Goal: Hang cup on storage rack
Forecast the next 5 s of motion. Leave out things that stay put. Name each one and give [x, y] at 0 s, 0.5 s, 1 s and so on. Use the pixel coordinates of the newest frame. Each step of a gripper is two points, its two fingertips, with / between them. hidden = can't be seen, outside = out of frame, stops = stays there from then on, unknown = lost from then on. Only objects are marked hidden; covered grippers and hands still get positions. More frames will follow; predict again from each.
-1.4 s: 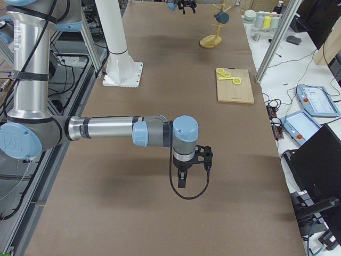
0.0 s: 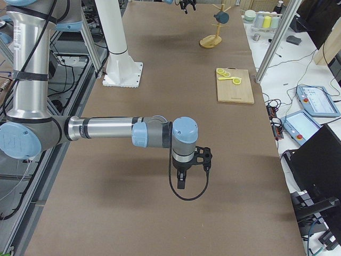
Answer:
robot's left gripper: [194, 12]/[187, 16] [197, 7]/[190, 11] outside/[191, 4] outside outside outside/[185, 1] outside/[185, 1] outside/[187, 0] outside/[187, 0] outside/[185, 1] outside/[184, 1]

